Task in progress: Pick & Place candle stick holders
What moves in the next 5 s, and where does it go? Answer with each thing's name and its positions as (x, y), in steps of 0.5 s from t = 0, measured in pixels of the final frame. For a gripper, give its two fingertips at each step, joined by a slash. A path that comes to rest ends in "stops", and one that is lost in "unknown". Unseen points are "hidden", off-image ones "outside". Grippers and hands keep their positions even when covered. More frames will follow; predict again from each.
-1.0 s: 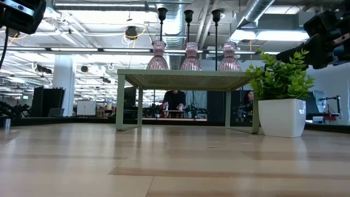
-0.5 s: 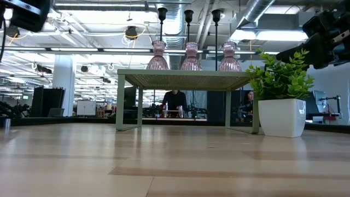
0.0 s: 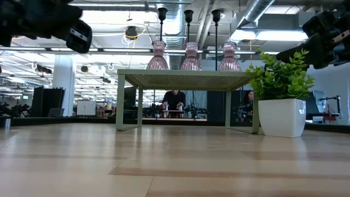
robot's left gripper: (82, 15)/(81, 15) (84, 12)/(83, 12) (75, 6)/(75, 6) (83, 20)/(83, 19) (82, 26)/(81, 26) (87, 51)/(87, 50) (87, 56)/(87, 56) stops

